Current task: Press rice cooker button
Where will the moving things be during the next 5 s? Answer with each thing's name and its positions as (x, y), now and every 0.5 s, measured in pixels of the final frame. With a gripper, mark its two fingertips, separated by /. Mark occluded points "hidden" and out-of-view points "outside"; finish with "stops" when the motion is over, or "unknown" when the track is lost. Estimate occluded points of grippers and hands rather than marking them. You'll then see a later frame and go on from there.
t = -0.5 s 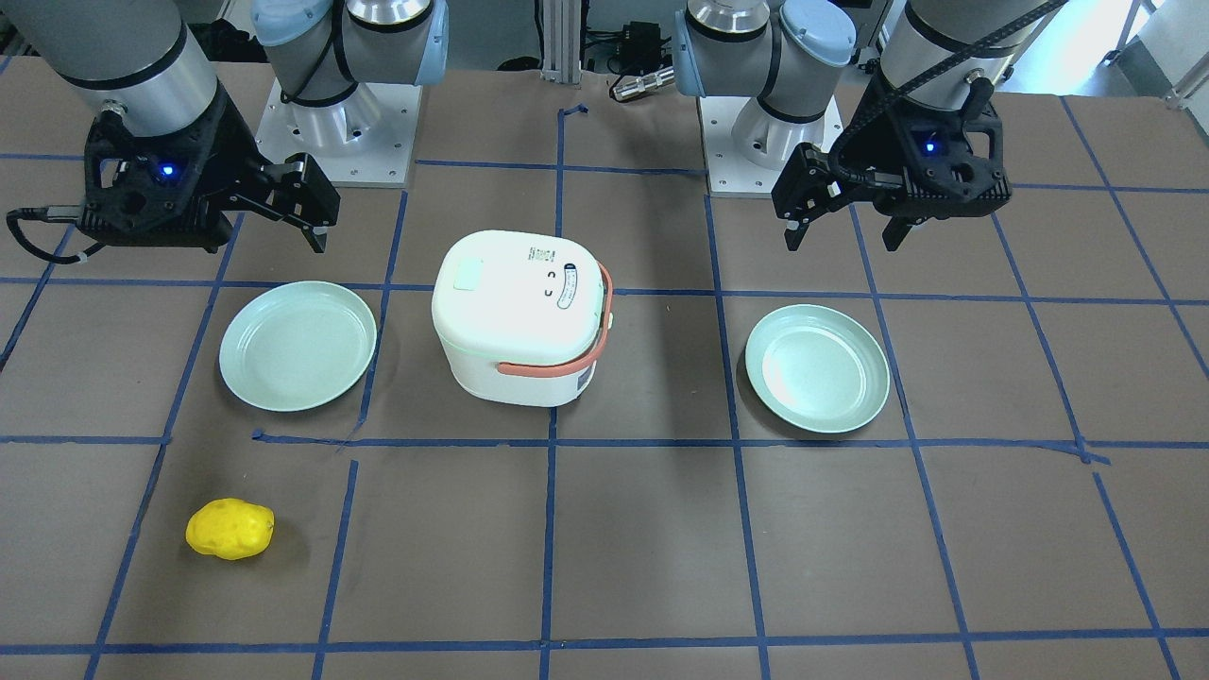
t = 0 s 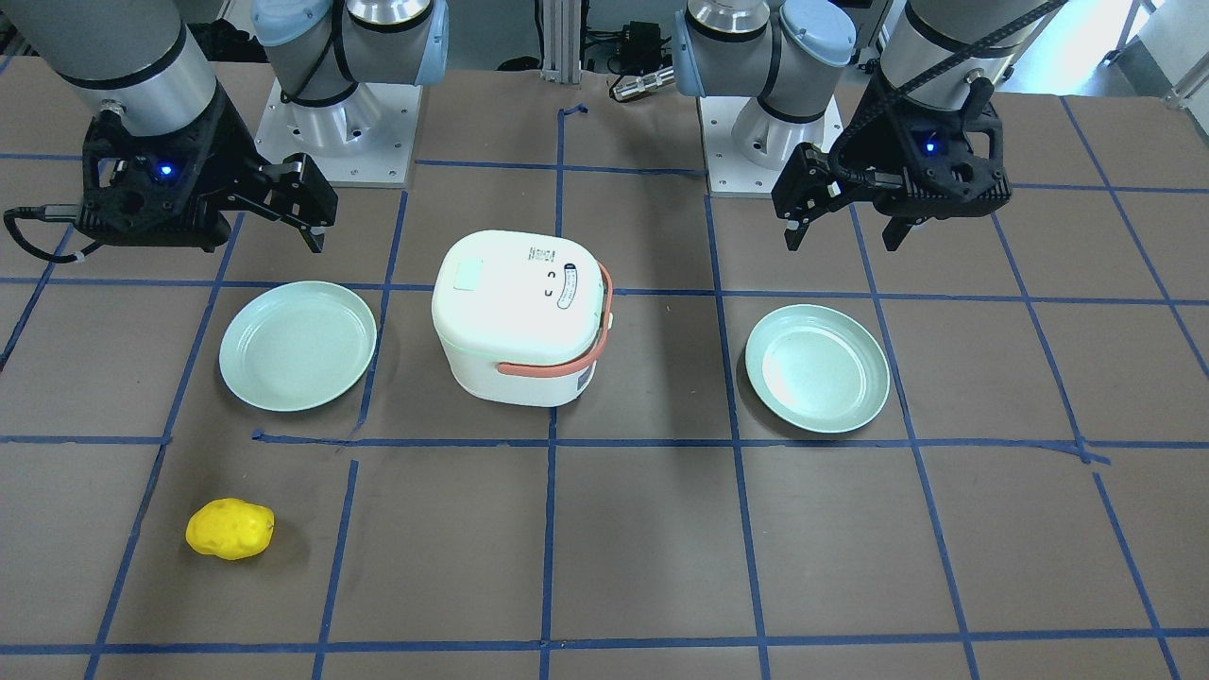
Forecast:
robot's right gripper: (315, 245)/(217, 245) (313, 243)/(213, 243) (307, 236)/(207, 234) (309, 237)/(209, 235) (310, 241)/(210, 239) (313, 243)/(215, 242) (329, 245)/(250, 243) (377, 242)/(367, 241) (427, 239)/(427, 239) (456, 256)/(456, 256) (460, 263)/(460, 263)

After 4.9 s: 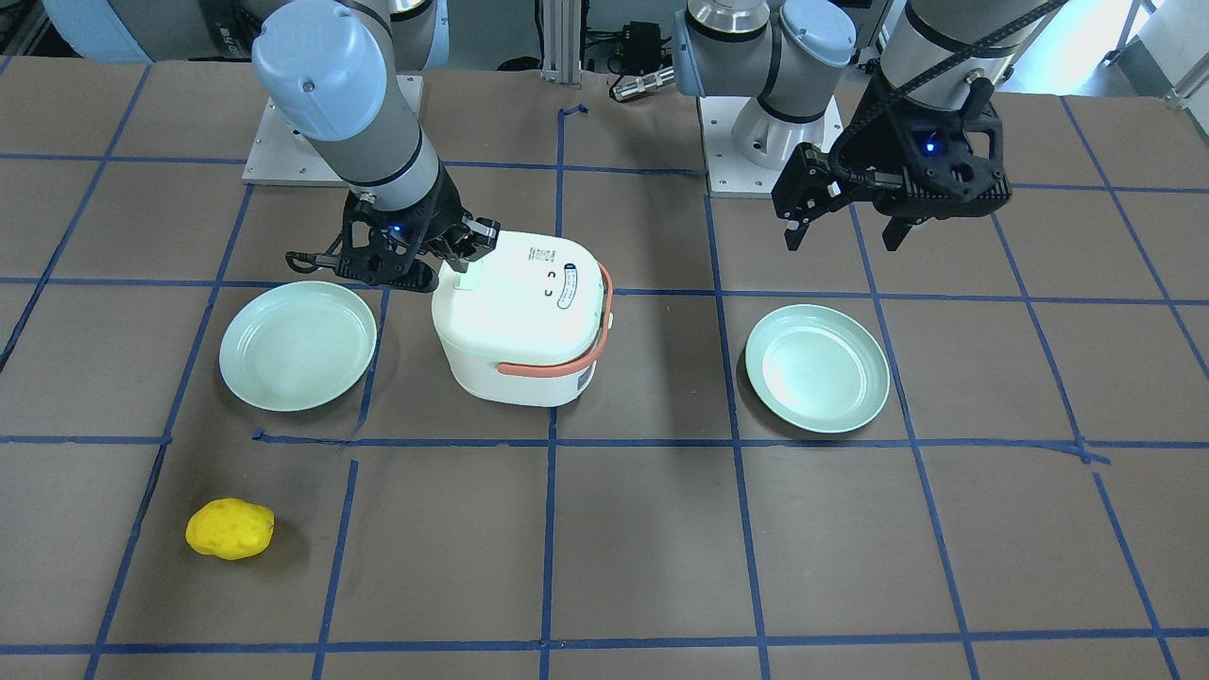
robot's right gripper: (460, 262)/(460, 262) (460, 262)/(460, 262) (461, 264)/(461, 264) (461, 267)/(461, 267) (461, 267)/(461, 267) (458, 271)/(445, 269) (419, 276)/(343, 261) (350, 263)/(255, 248) (333, 256)/(238, 240) stops

